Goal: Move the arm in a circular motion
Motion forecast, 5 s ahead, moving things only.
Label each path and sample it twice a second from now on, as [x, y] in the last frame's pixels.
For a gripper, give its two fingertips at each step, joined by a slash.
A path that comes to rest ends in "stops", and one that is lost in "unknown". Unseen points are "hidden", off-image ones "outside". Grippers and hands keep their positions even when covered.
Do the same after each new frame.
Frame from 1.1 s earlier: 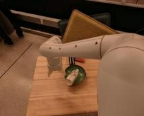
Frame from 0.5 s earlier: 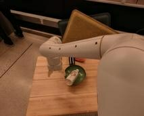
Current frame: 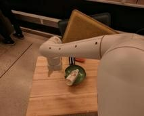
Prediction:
robot's right gripper: [51, 76]/[65, 75] [51, 76]/[65, 75] [51, 76]/[65, 75] [54, 75]/[68, 73] [72, 67]/[85, 67] [79, 59]/[92, 58] [69, 54]/[81, 51] [56, 59]/[68, 55] [50, 68]/[62, 64] [59, 73]/[72, 70] [73, 69]/[86, 67]

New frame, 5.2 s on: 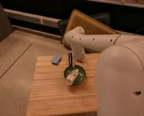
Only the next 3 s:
robot's right gripper: [74, 66]/[87, 65] [67, 61]/[79, 59] [54, 63]/[66, 59] [55, 68]/[68, 65] [73, 68]/[85, 65] [75, 59]/[86, 55] [57, 60]/[68, 55]

